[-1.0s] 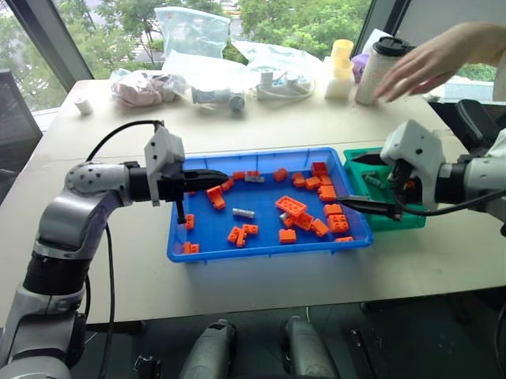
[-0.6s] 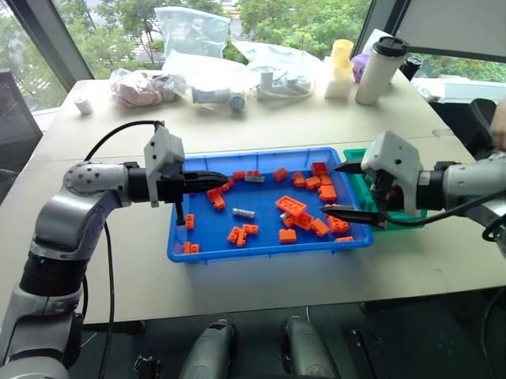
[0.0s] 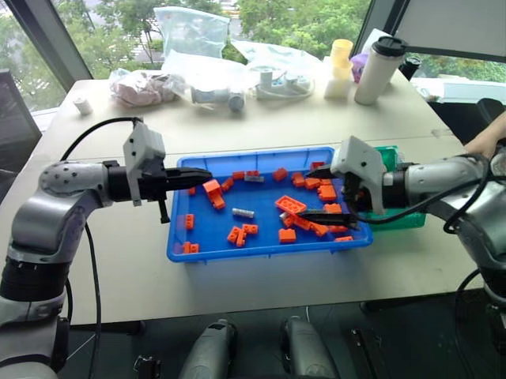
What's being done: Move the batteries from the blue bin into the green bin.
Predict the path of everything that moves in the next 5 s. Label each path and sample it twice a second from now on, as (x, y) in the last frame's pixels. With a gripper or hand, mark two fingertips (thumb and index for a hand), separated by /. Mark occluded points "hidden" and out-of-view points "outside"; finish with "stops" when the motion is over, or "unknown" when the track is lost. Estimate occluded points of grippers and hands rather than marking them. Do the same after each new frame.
silver battery: (244, 213) (244, 213) (242, 212) (280, 173) (378, 171) (370, 203) hidden hidden hidden (370, 203) (370, 203)
gray battery: (254, 178) hidden hidden (254, 178) (254, 178) (254, 178) (254, 178) (251, 180) (265, 159) (329, 143) (384, 171)
small orange brick: (250, 229) (250, 229) (262, 223) stops
left gripper: (212, 174)/(212, 177) (204, 167)/(204, 170) (203, 173)/(203, 176) (211, 174)/(211, 177) (220, 174)/(220, 177) (218, 174)/(218, 177) (214, 174)/(214, 177) (213, 174)/(213, 178) (213, 174)/(213, 177) (220, 175)/(220, 178) (229, 176)/(229, 179)
right gripper: (306, 174)/(296, 214) (244, 189)/(232, 222) (241, 203)/(240, 216) (283, 169)/(281, 176) (382, 155)/(374, 166) (364, 140)/(342, 165) (279, 162)/(272, 184) (245, 175)/(243, 191) (266, 155)/(263, 164) (335, 143)/(330, 150) (367, 173)/(359, 187)
human hand: (471, 163)/(459, 161) (480, 167)/(464, 162) (479, 168)/(463, 161) (481, 170)/(465, 162) (474, 163)/(459, 158) (474, 163)/(459, 158) (474, 162)/(459, 157) (472, 162)/(457, 157) (474, 165)/(459, 158) (480, 168)/(464, 160) (479, 166)/(464, 159)

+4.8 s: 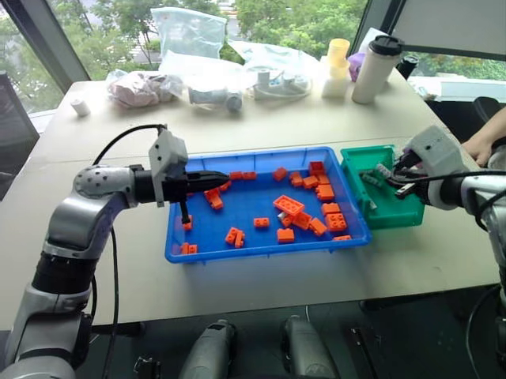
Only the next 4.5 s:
silver battery: (287, 212) (287, 212) (287, 212) (287, 212) (287, 212) (287, 212) (287, 212) (287, 212) (287, 212) (379, 194)
flat orange building plate: (290, 206) (290, 206) (290, 206) (283, 196) (254, 184) (242, 197) (232, 207) stops
right gripper: (391, 171)/(386, 179) (332, 176)/(318, 198) (295, 186)/(279, 214) (289, 186)/(278, 209) (271, 174)/(260, 195) (277, 180)/(266, 206) (282, 185)/(273, 215) (277, 194)/(269, 224) (276, 203)/(271, 221) (367, 124)/(349, 155)

